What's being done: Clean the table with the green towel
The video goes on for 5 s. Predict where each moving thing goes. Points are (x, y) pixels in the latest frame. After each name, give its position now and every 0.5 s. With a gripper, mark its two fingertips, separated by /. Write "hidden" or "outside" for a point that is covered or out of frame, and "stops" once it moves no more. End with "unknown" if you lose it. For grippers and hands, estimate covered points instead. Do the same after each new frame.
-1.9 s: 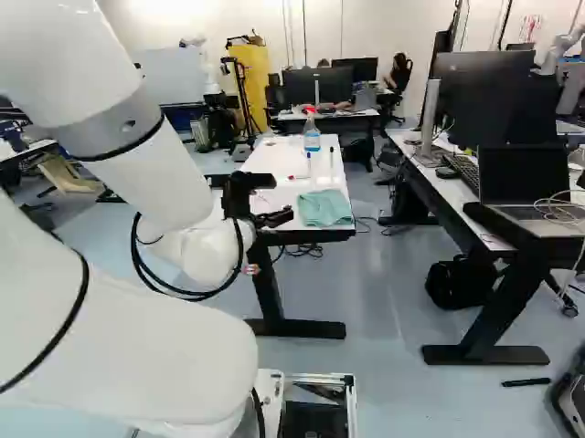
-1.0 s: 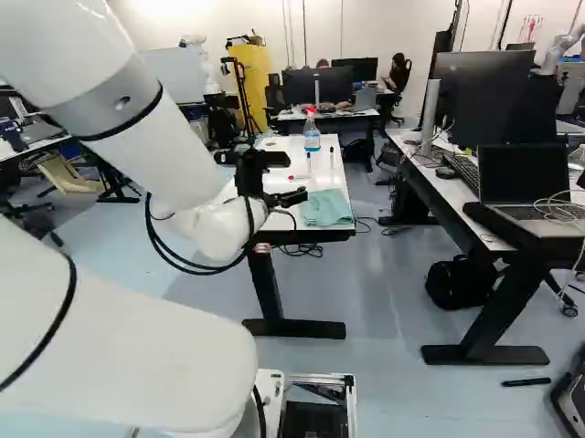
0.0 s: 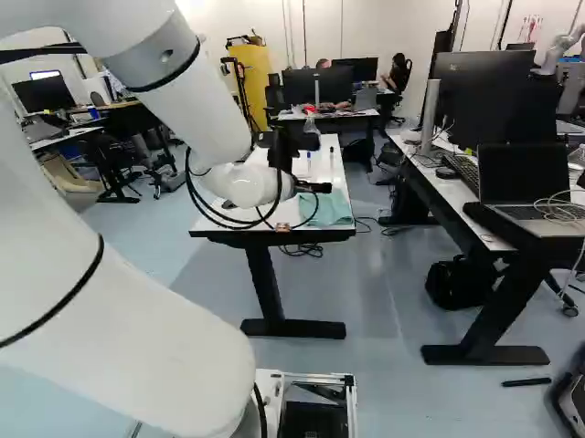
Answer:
black two-finger gripper: (279, 184)/(327, 189) (291, 184)/(337, 190) (298, 187)/(341, 191) (301, 189)/(343, 194) (303, 192)/(344, 197) (305, 194)/(346, 200) (306, 197)/(346, 202) (311, 199)/(340, 203) (321, 201)/(331, 203) (323, 199)/(329, 200) (322, 190)/(328, 191)

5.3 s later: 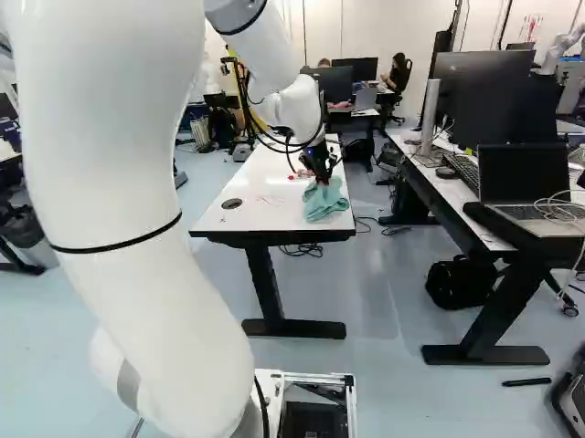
green towel: (324, 199) (315, 195) (305, 191) (293, 189) (281, 189) (273, 192) (273, 193) (276, 195) (278, 200) stops
black two-finger gripper: (322, 184)/(327, 185) (311, 180)/(316, 181) (300, 176)/(306, 177) (287, 173)/(293, 174) (275, 174)/(280, 175) (266, 177)/(271, 178) (266, 178)/(271, 179) (270, 181)/(276, 182) (274, 188)/(280, 189) (277, 196)/(283, 197) (278, 198)/(283, 199)

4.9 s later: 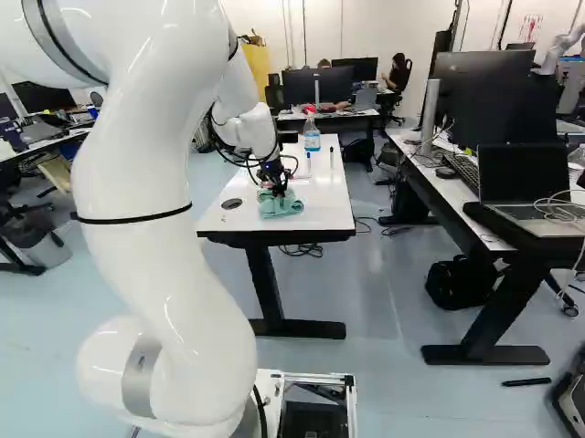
green towel: (279, 203) (278, 206) (276, 202) (273, 199) (267, 196) (257, 195) (253, 201) (256, 205) (267, 207) (277, 207) (282, 202)
black two-finger gripper: (278, 197)/(283, 198) (276, 200)/(282, 201) (273, 196)/(279, 197) (271, 192)/(276, 193) (264, 190)/(270, 191) (253, 190)/(259, 191) (250, 195)/(255, 196) (255, 199)/(261, 200) (267, 201)/(272, 202) (278, 200)/(283, 201) (283, 195)/(288, 196)

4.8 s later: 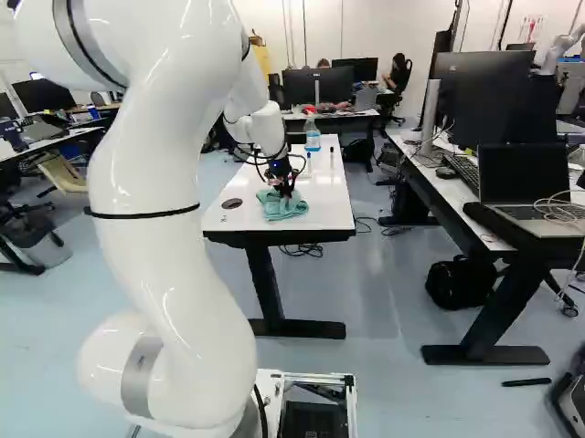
green towel: (282, 204) (282, 199) (276, 194) (268, 192) (258, 195) (253, 199) (254, 204) (261, 209) (271, 214) stops
black two-finger gripper: (283, 198)/(289, 199) (282, 192)/(288, 193) (275, 188)/(281, 189) (265, 186)/(271, 187) (254, 189)/(260, 190) (250, 193)/(256, 194) (252, 198)/(258, 199) (261, 203)/(266, 203) (271, 206)/(276, 207) (269, 200)/(274, 201) (267, 200)/(272, 201)

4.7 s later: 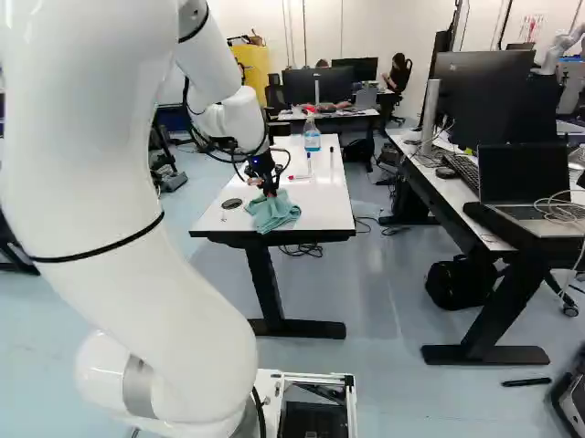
green towel: (272, 212) (270, 218) (269, 222) (267, 217) (259, 210) (246, 209) (233, 209) (225, 211) (224, 215) (223, 219) (223, 221)
black two-finger gripper: (268, 197)/(273, 198) (266, 203)/(271, 204) (264, 206)/(269, 207) (262, 201)/(267, 202) (252, 194)/(258, 195) (239, 192)/(244, 193) (224, 193)/(230, 194) (216, 196)/(221, 197) (217, 202)/(222, 202) (217, 207)/(223, 208) (218, 211)/(223, 212)

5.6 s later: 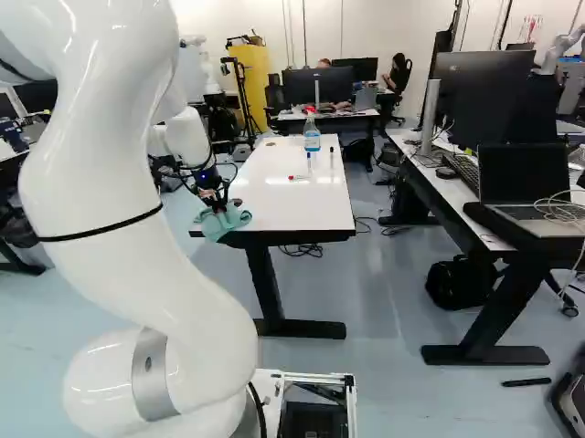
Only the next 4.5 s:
green towel: (223, 222) (220, 222) (215, 221) (220, 220) (225, 222) (223, 225) (226, 226) (233, 224) (240, 224) (243, 224)
black two-finger gripper: (218, 212)/(223, 213) (214, 213)/(219, 214) (210, 212)/(216, 213) (218, 210)/(224, 211) (224, 213)/(230, 214) (220, 216)/(226, 217) (223, 216)/(229, 217) (232, 214)/(238, 215) (240, 213)/(246, 214) (242, 211)/(247, 212)

